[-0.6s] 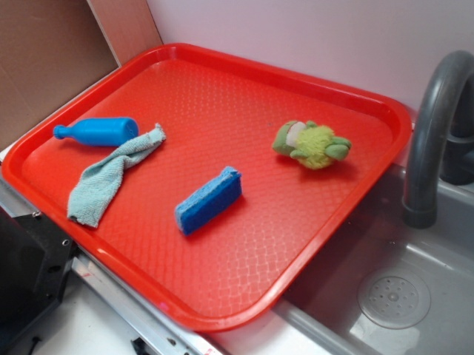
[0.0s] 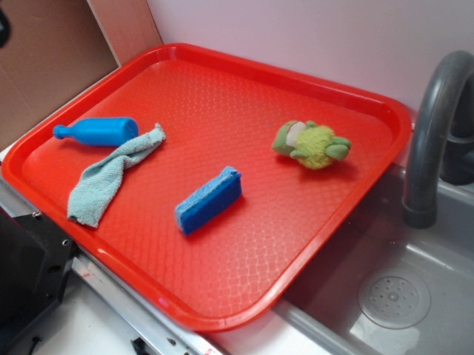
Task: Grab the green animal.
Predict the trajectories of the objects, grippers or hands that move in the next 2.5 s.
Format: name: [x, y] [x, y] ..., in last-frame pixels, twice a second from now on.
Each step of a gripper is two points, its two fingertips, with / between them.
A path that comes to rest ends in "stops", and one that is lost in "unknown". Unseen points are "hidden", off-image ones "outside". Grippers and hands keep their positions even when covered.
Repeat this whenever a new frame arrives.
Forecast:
green plush animal: [310, 145] [310, 145] [310, 145] [314, 147] [318, 149] [321, 152]
robot's right gripper: outside/[7, 30] [95, 3]/[111, 40] [224, 33]/[207, 74] [299, 76]/[274, 116] [329, 133]/[304, 170] [334, 145]/[315, 173]

